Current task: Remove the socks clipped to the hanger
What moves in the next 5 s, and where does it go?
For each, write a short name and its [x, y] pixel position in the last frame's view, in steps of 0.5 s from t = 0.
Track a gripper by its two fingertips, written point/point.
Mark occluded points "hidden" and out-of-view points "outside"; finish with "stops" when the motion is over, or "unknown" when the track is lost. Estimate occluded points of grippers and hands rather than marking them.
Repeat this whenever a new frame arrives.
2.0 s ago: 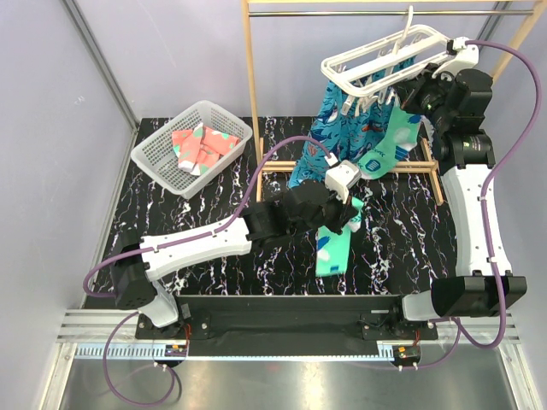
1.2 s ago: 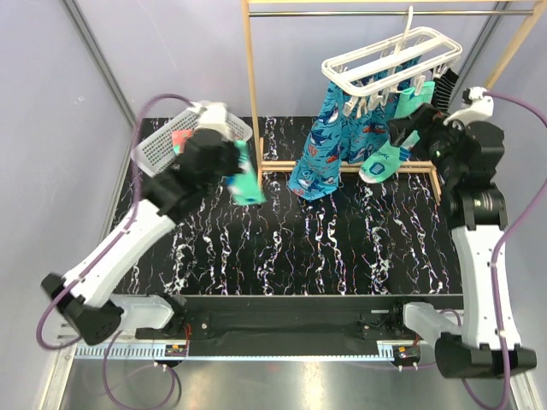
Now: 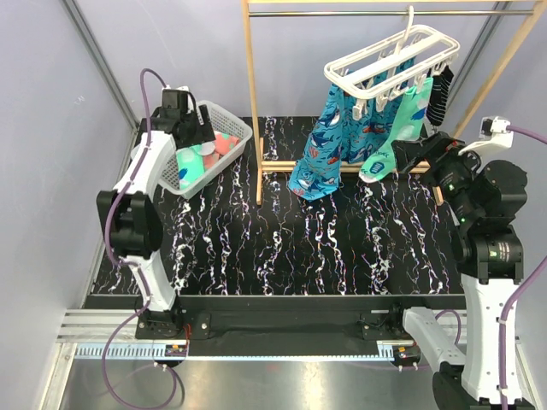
mint green sock: [400, 130] [399, 130] [399, 130] [396, 131] [391, 135] [386, 139] [381, 138] [382, 137] [385, 139] stops
black striped sock: [438, 97] [439, 97] [439, 97] [438, 98] [438, 100] [438, 103] [440, 106] [441, 108] [440, 110] [436, 112] [434, 114]
robot's left gripper: [191, 144]/[213, 138] [239, 172]/[260, 174] [247, 187]/[265, 191] [243, 182]/[261, 190] [245, 183]/[264, 189] [278, 193]/[296, 202] [314, 162]/[337, 172] [351, 156]/[377, 169] [364, 148]/[388, 158] [376, 157]/[403, 172] [371, 151]/[393, 161]
robot's right gripper: [395, 141]/[423, 148] [381, 145]/[405, 157] [402, 129]/[423, 138] [402, 116]/[421, 117] [404, 124]/[407, 124] [399, 129]/[399, 129] [391, 120]/[391, 120] [391, 116]/[391, 116] [389, 118]/[389, 118] [389, 121]/[389, 121] [389, 124]/[389, 124]

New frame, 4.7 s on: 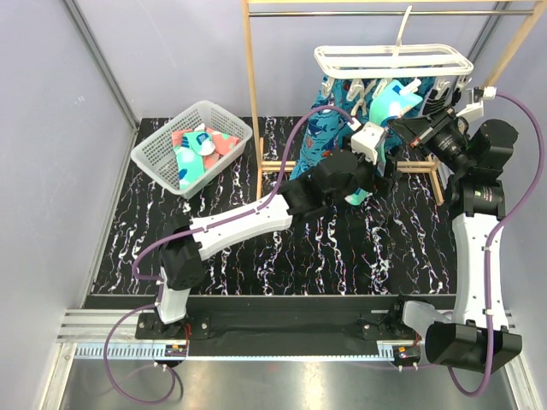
mint green sock: [383, 138] [383, 143] [381, 146] [378, 149] [377, 151] [377, 152] [369, 161] [355, 178] [268, 161] [183, 148] [193, 158]
black striped sock: [435, 113] [434, 114] [429, 115] [423, 117] [419, 119] [417, 120] [416, 119] [415, 118] [424, 113] [437, 104] [439, 99]
robot's left gripper: [372, 157]/[399, 171] [381, 155]/[384, 156] [382, 166]/[382, 166] [378, 161]/[378, 161] [378, 164]/[378, 164] [378, 164]/[378, 164] [376, 166]/[376, 166] [362, 167]/[362, 167] [258, 123]/[258, 123] [172, 108]/[172, 108] [195, 141]/[211, 138]
robot's right gripper: [389, 122]/[389, 122] [389, 125]/[389, 125] [391, 112]/[400, 126] [401, 88]/[411, 100] [402, 80]/[412, 90] [405, 80]/[409, 83] [408, 80]/[408, 80] [407, 80]/[409, 81] [398, 95]/[414, 110] [401, 106]/[418, 120] [405, 103]/[424, 116]

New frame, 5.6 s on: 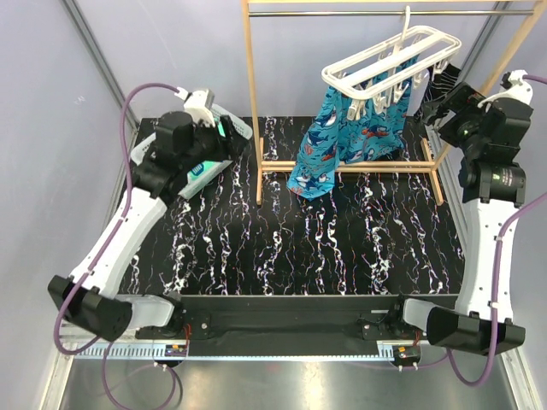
black striped sock: [437, 96] [436, 97] [430, 99] [415, 108] [402, 116] [396, 119] [400, 121] [407, 121] stops
robot's left gripper: [227, 140]/[246, 141] [235, 159]/[253, 161] [238, 158]/[255, 161] [278, 166]/[295, 171] [336, 131]/[354, 140] [363, 126]/[381, 137] [384, 130]/[384, 130] [387, 143]/[387, 143] stops
robot's right gripper: [427, 105]/[454, 123] [425, 107]/[448, 115] [428, 100]/[428, 100] [420, 101]/[420, 101] [407, 101]/[407, 101] [403, 100]/[403, 100] [404, 103]/[412, 111] [438, 84]/[451, 98] [430, 89]/[442, 100] [424, 85]/[440, 95] [422, 85]/[436, 92]

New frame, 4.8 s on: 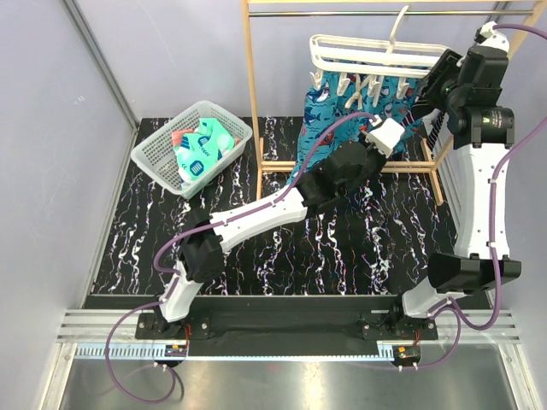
black striped sock: [410, 120] [410, 121] [410, 122] [404, 122] [398, 117] [398, 117] [399, 119] [401, 120] stops
robot's left gripper: [388, 144]/[388, 144] [389, 145]/[389, 145] [389, 145]/[389, 145] [385, 146]/[385, 146] [376, 133]/[376, 133] [374, 135]/[374, 135] [375, 136]/[375, 136] [377, 138]/[377, 138] [378, 140]/[378, 140] [381, 141]/[381, 141] [382, 142]/[382, 142]
robot's right gripper: [421, 83]/[437, 91] [423, 86]/[435, 92] [423, 88]/[428, 90] [411, 85]/[435, 95] [429, 84]/[443, 96] [437, 81]/[446, 91] [442, 84]/[451, 96] [426, 88]/[435, 98] [428, 84]/[438, 92] [424, 85]/[434, 93] [421, 88]/[433, 95]

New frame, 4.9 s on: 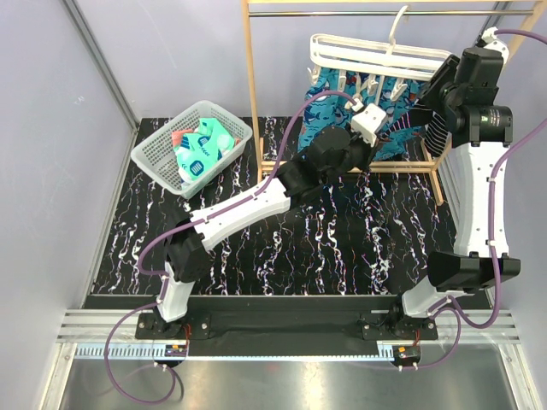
robot's right gripper: [422, 89]/[433, 96] [417, 87]/[433, 96] [425, 82]/[444, 93] [425, 87]/[440, 96] [425, 85]/[440, 93] [426, 86]/[440, 93] [426, 87]/[439, 91] [427, 86]/[437, 89] [429, 85]/[440, 89] [425, 84]/[434, 87] [428, 82]/[436, 85]

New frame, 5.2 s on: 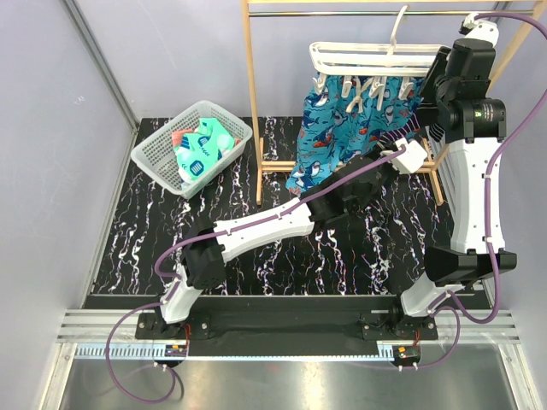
black striped sock: [409, 126] [409, 127] [409, 127] [409, 128] [409, 129] [410, 130] [410, 131] [409, 132] [409, 133] [409, 133] [408, 140]

